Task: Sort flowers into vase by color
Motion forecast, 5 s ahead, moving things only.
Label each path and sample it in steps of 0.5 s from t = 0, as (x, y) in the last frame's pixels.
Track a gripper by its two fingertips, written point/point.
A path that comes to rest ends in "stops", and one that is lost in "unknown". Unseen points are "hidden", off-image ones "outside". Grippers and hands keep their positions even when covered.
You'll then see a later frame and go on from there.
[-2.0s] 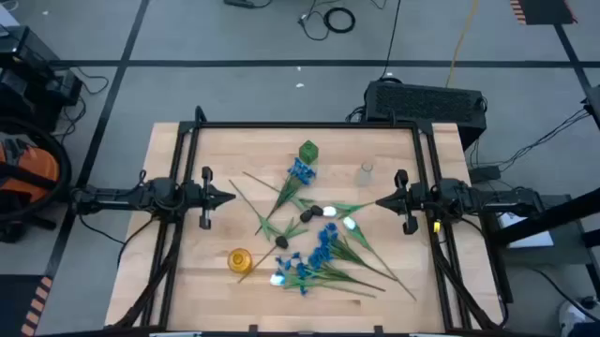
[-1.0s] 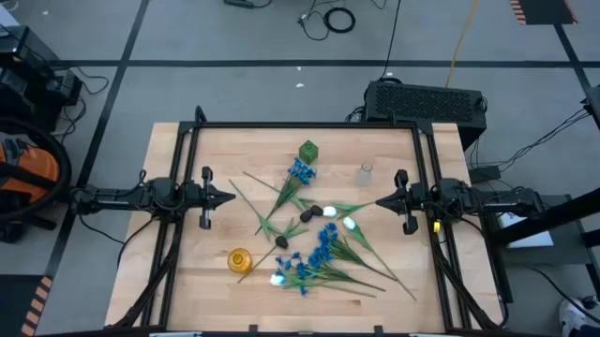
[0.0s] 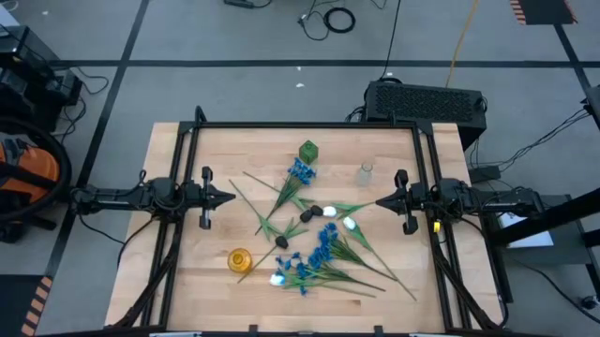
robot's left gripper: (236, 198)/(236, 198) (236, 198)/(236, 198) (236, 198)/(236, 198) (236, 198)/(236, 198) (236, 198)/(236, 198) (236, 198)/(236, 198) (235, 197)/(235, 197) (236, 194)/(236, 194) (228, 185)/(228, 186) (232, 170)/(232, 170) (259, 187)/(259, 187)

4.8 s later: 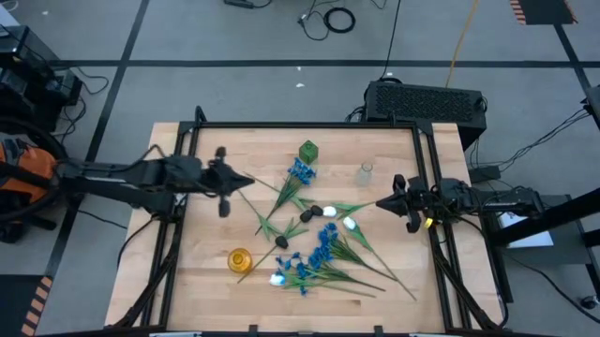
dense blue flower bunch: (289, 189) (289, 189) (289, 189) (289, 189) (289, 189) (289, 189) (289, 189) (289, 189) (290, 189) (298, 183) (304, 175)
robot's left gripper: (255, 181)/(255, 181) (261, 188)/(261, 188) (265, 185)/(265, 185) (265, 193)/(265, 193) (265, 205)/(265, 205) (274, 199)/(275, 202) (277, 197)/(281, 205) (276, 196)/(281, 204) (278, 200)/(282, 207) (282, 196)/(283, 197) (292, 186)/(292, 187)
robot's right gripper: (376, 204)/(376, 204) (383, 191)/(383, 191) (372, 168)/(372, 168) (349, 207)/(349, 207) (343, 215)/(343, 215) (340, 211)/(340, 211) stops

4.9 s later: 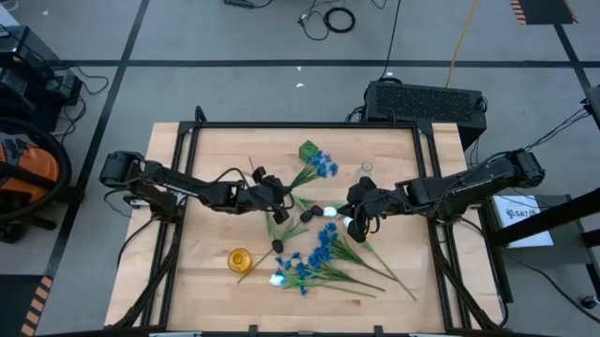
dense blue flower bunch: (305, 177) (303, 166) (301, 161) (299, 175) (302, 177) (309, 178) (301, 169) (296, 164) (296, 163) (298, 162) (303, 158)
robot's left gripper: (290, 188)/(291, 189) (297, 174)/(298, 176) (296, 176)/(296, 178) (302, 188)/(302, 191) (308, 191)/(308, 194) (314, 193)/(314, 196) (312, 189)/(312, 195) (302, 190)/(302, 195) (302, 187)/(302, 193) (306, 182)/(306, 194) (300, 179)/(300, 191)
robot's right gripper: (338, 211)/(338, 211) (332, 211)/(332, 211) (303, 210)/(303, 208) (300, 208)/(301, 197) (299, 208)/(300, 197) (300, 204)/(301, 203) (320, 194)/(320, 194) (322, 194)/(322, 194) stops

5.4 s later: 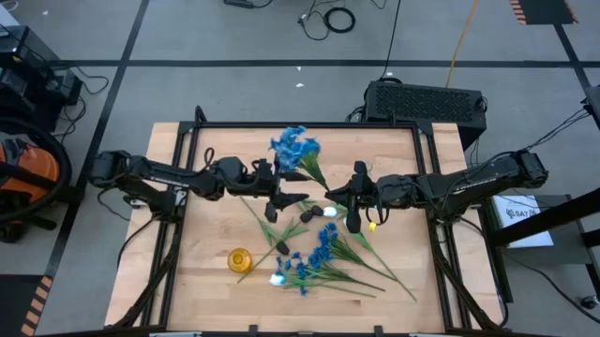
dense blue flower bunch: (302, 159) (300, 159) (296, 160) (297, 156) (299, 151) (292, 153) (292, 153) (292, 151) (288, 136) (288, 133) (286, 128)
robot's left gripper: (311, 179)/(309, 196) (318, 171)/(317, 191) (320, 175)/(319, 187) (319, 180)/(318, 182) (313, 174)/(313, 176) (305, 177)/(305, 179) (304, 178)/(304, 179) (305, 172)/(304, 173) (302, 156)/(302, 157) stops
robot's right gripper: (326, 195)/(326, 194) (322, 196)/(323, 195) (321, 197)/(321, 196) (322, 201)/(324, 194) (328, 207)/(332, 195) (330, 208)/(335, 196) (330, 209)/(335, 197) (333, 211)/(337, 199) (334, 210)/(338, 199) (333, 207)/(338, 195) (327, 199)/(331, 186)

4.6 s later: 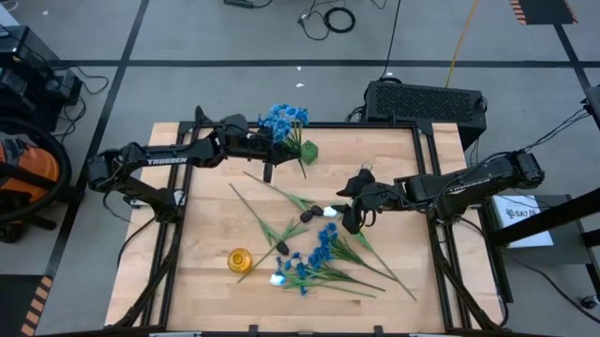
dense blue flower bunch: (288, 133) (285, 126) (283, 120) (280, 113) (280, 110) (284, 104) (288, 100) (292, 103) (294, 105) stops
robot's left gripper: (300, 154)/(300, 155) (299, 151)/(300, 153) (298, 139)/(298, 141) (298, 128)/(298, 130) (294, 119)/(295, 121) (301, 121)/(302, 123) (300, 117)/(301, 119) (304, 122)/(305, 123) (303, 121)/(304, 122) (305, 123)/(305, 124) (303, 123)/(305, 129)
robot's right gripper: (332, 206)/(337, 195) (326, 193)/(330, 180) (329, 167)/(334, 155) (327, 154)/(333, 143) (329, 153)/(335, 141) (328, 154)/(334, 142) (336, 150)/(342, 139) stops

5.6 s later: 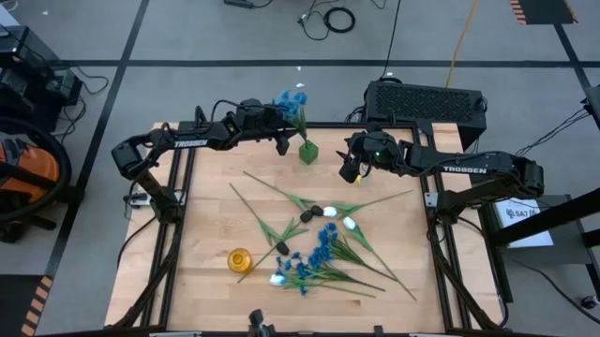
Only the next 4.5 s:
loose blue flower bunch: (343, 253) (343, 253) (343, 253) (343, 253) (343, 253) (343, 253) (343, 250) (340, 242) (342, 207) (341, 167)
robot's left gripper: (294, 124)/(298, 131) (288, 126)/(292, 133) (285, 125)/(289, 133) (263, 136)/(267, 144) (272, 152)/(273, 161) (279, 163)/(280, 172) (282, 174)/(282, 184) (286, 178)/(285, 188) (283, 184)/(282, 195) (293, 177)/(293, 187)
robot's right gripper: (337, 152)/(344, 141) (337, 152)/(344, 141) (337, 152)/(344, 141) (338, 183)/(342, 172) (360, 242)/(362, 230) (358, 261)/(361, 248) (353, 260)/(357, 249) (351, 252)/(352, 251) (347, 220)/(347, 219) (344, 180)/(344, 179)

